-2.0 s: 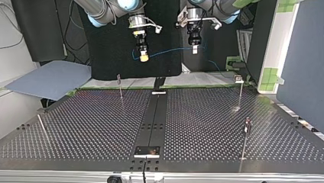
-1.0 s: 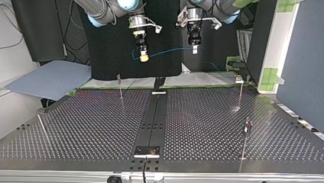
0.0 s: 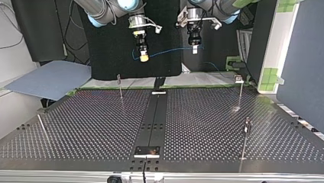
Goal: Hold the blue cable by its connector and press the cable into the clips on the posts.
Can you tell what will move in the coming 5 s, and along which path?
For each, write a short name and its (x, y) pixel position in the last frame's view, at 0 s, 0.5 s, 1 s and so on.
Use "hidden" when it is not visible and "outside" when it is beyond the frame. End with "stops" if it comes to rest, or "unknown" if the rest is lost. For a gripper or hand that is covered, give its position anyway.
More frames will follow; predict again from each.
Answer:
robot's left gripper: (195, 53) (195, 53) (195, 53) (195, 53) (195, 53) (195, 53) (195, 53) (195, 53) (192, 48) (192, 46) (189, 57)
robot's right gripper: (145, 58) (145, 58) (145, 58) (145, 58) (145, 58) (145, 58) (147, 55) (148, 51) (148, 51) (148, 51) (151, 58)

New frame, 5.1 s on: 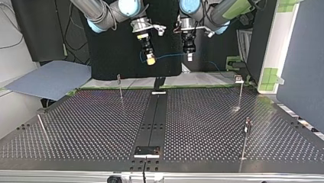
blue cable: (187, 59) (188, 69) (190, 73) (194, 74) (200, 77) (210, 78) (215, 81) (219, 85) (222, 88) (224, 91) (224, 92)
robot's left gripper: (190, 60) (195, 73) (201, 82) (213, 89) (227, 91) (249, 97) (257, 104) (262, 116) (264, 121) (277, 127) (268, 130)
robot's right gripper: (152, 60) (151, 73) (150, 84) (153, 82) (158, 88) (168, 91) (177, 99) (184, 110) (187, 112) (183, 114) (180, 116)

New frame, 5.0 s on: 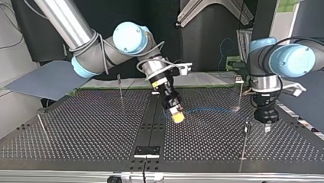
blue cable: (224, 92) (223, 95) (222, 99) (221, 102) (220, 102) (219, 103) (219, 103) (215, 101) stops
robot's left gripper: (268, 130) (271, 137) (270, 141) (267, 145) (265, 147) (268, 143) (264, 132) (258, 113) (259, 105) (260, 106) (248, 107)
robot's right gripper: (180, 116) (177, 117) (170, 125) (163, 131) (159, 137) (160, 135) (160, 135) (160, 134) (158, 134) stops

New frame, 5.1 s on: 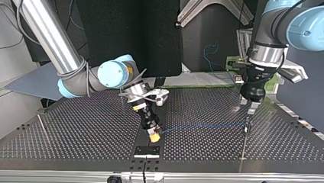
robot's left gripper: (248, 108) (251, 111) (253, 111) (253, 110) (238, 112) (231, 116) (230, 124) (231, 133) (228, 131) (229, 131) (230, 133)

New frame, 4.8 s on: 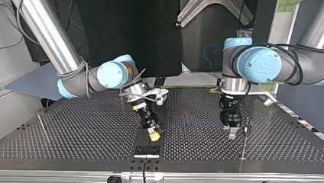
blue cable: (215, 101) (215, 101) (215, 99) (216, 96) (216, 94) (215, 91) (214, 90) (213, 88) (211, 88) (208, 88) (207, 89)
robot's left gripper: (230, 133) (228, 132) (223, 127) (202, 114) (187, 93) (178, 83) (176, 80) (176, 79) (174, 77) (168, 74) (161, 68)
robot's right gripper: (157, 134) (156, 133) (156, 128) (151, 117) (144, 110) (137, 104) (137, 94) (134, 81) (132, 67) (127, 54) (119, 59)

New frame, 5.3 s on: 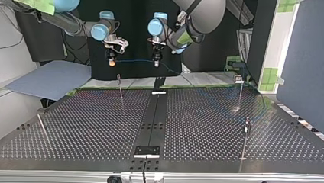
blue cable: (206, 89) (203, 88) (200, 88) (197, 89) (195, 89) (193, 90) (193, 90) (193, 91) (192, 92) (191, 93) (190, 94)
robot's left gripper: (157, 66) (152, 66) (147, 66) (140, 72) (135, 73) (131, 76) (133, 78) (132, 80) (134, 81) (135, 85) (136, 90)
robot's right gripper: (114, 61) (108, 65) (107, 68) (99, 71) (93, 75) (90, 77) (90, 78) (90, 79) (90, 81) (87, 86) (84, 90)

